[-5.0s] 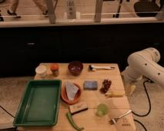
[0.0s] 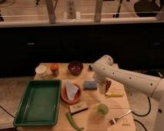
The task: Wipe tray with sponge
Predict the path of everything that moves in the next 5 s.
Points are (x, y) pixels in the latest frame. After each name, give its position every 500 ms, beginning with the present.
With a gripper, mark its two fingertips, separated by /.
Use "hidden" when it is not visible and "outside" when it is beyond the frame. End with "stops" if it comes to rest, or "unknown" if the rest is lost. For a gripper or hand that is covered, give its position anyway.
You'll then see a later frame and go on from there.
robot's right gripper: (101, 94)/(93, 80) (101, 93)/(93, 80) (100, 92)/(93, 79) (100, 93)/(93, 80) (100, 93)/(93, 80) (99, 94)/(92, 81) (99, 94)/(91, 81) (99, 94)/(91, 82) (98, 93)/(92, 83) (96, 89)/(94, 87) (98, 87)/(97, 86)

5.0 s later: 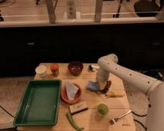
blue sponge: (93, 86) (90, 87) (86, 88) (82, 89) (78, 91) (74, 92) (71, 93) (67, 94) (63, 95) (59, 96) (56, 97)
robot's right gripper: (98, 87)/(97, 86) (98, 85)/(97, 84) (96, 85)/(95, 84) (91, 85)/(90, 84) (84, 85)/(83, 84) (78, 86)/(77, 86) (74, 87)/(73, 87) (67, 89)/(66, 88) (62, 91)/(61, 90) (60, 93)/(59, 92) (59, 94)/(58, 94)

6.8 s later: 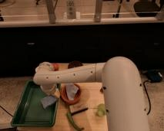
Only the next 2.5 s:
blue sponge: (49, 102) (47, 102) (44, 102) (43, 103) (40, 104) (37, 106)
green tray: (37, 104) (35, 104) (33, 104) stops
robot's right gripper: (51, 98)/(50, 98) (49, 99)/(47, 99) (46, 99)/(44, 99) (44, 98)/(43, 98) (40, 100)/(39, 100) (37, 103)/(36, 103)

